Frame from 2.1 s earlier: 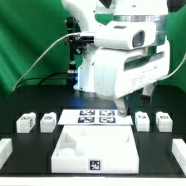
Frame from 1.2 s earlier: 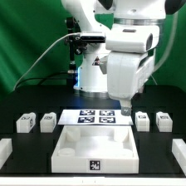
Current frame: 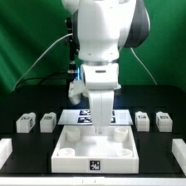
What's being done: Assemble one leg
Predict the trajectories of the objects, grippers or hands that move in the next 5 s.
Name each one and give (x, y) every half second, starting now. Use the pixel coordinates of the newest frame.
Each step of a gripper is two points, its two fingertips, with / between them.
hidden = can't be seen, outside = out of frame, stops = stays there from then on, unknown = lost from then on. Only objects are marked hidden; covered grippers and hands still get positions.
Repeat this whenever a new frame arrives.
white square tabletop: (95, 149) (96, 150) (100, 151) (111, 154) (122, 157) (133, 160) (144, 162) stops
gripper: (99, 135)/(97, 122) (99, 138)/(97, 126) (98, 133)/(98, 131) (98, 133)/(98, 132) (99, 133)/(99, 132) (126, 142)/(126, 141) (136, 144)/(136, 143) (136, 146)/(135, 141) (137, 151)/(133, 136) (137, 152)/(133, 136) (136, 136)/(138, 123)

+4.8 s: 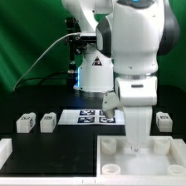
white table leg with tags: (164, 122) (164, 122) (164, 122) (164, 122) (164, 122) (164, 122) (164, 122) (167, 122) (167, 122) (167, 107) (164, 89)
gripper: (136, 149)/(134, 134) (146, 124)/(158, 114) (153, 119)/(176, 113) (161, 121)/outside (157, 117)/(182, 114) (157, 119)/(181, 117) (156, 121)/(180, 120) (163, 121)/(173, 120) (163, 121)/(173, 120) (162, 110)/(173, 108) (155, 77)/(168, 76)

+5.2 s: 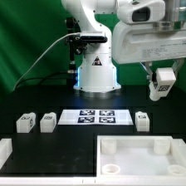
white table leg with tags: (162, 83) (158, 91) (152, 102) (171, 123) (178, 137) (178, 146) (178, 152) stops
gripper: (155, 80)/(169, 79) (149, 87)/(164, 85) (140, 93)/(156, 92) (160, 118)/(175, 116) (171, 133)/(184, 130) (170, 140)/(184, 137) (168, 148)/(183, 145) (160, 149)/outside (159, 150)/outside (155, 143)/outside (161, 132)/outside

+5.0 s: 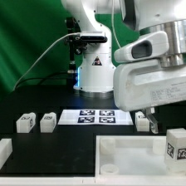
gripper: (161, 132)/outside (160, 136)/outside (158, 141)/outside (162, 143)/outside (167, 142)/(184, 138) (168, 139)/outside (175, 138)/(184, 144) (174, 136)/outside (164, 141)/outside (167, 150)/outside (171, 148)/outside

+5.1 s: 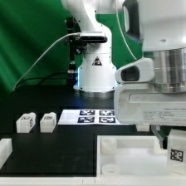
gripper: (170, 148)/outside (174, 147)/(184, 153) (174, 146)/outside (165, 146)/outside (163, 149)/outside (171, 148)/outside (177, 147)/outside (177, 146)/outside (165, 145)/outside (162, 148)/outside (171, 147)/outside

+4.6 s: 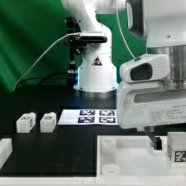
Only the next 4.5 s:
white square tabletop: (144, 162) (144, 162) (144, 162) (144, 162) (144, 162) (144, 162) (144, 162) (144, 162) (143, 161) (136, 158)
white table leg with tags: (179, 155) (181, 155) (179, 155) (179, 155) (179, 155) (179, 155) (179, 155) (179, 155) (178, 155) (170, 154)
gripper: (162, 148)/outside (171, 147)/outside (173, 145)/(184, 151) (178, 145)/(181, 152) (177, 142)/(182, 156) (169, 139)/outside (169, 139)/outside (170, 139)/outside (169, 143)/outside (160, 142)/(179, 149)

